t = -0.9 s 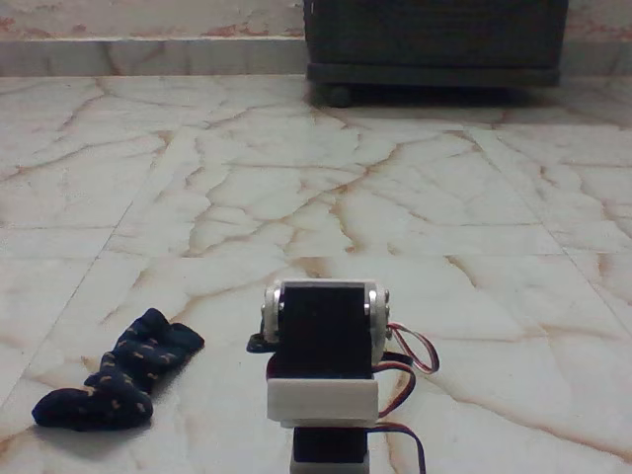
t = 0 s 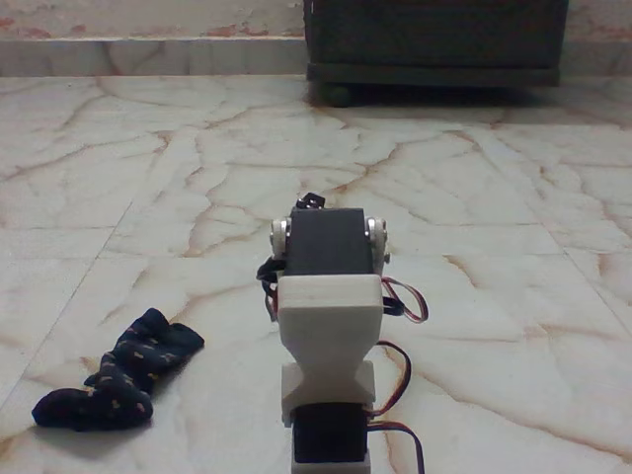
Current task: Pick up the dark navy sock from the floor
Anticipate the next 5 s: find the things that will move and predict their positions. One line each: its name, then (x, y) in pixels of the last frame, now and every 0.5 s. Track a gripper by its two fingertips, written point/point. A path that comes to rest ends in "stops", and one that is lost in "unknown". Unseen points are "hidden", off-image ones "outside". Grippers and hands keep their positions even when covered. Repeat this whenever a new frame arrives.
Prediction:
dark navy sock: (122, 377) (122, 377) (122, 377) (122, 377) (122, 377) (134, 381) (145, 384) (156, 388) (263, 369) (361, 312) (364, 282)
gripper: (327, 205)/(327, 205) (300, 262)/(300, 262) (213, 345)/(210, 346) (182, 352)/(172, 358) (144, 392)/(132, 399) (131, 437)/(119, 444) (132, 442)/(131, 442) (181, 414)/(181, 415) (278, 361)/(277, 362) (356, 300)/(356, 300) (362, 276)/(362, 277)

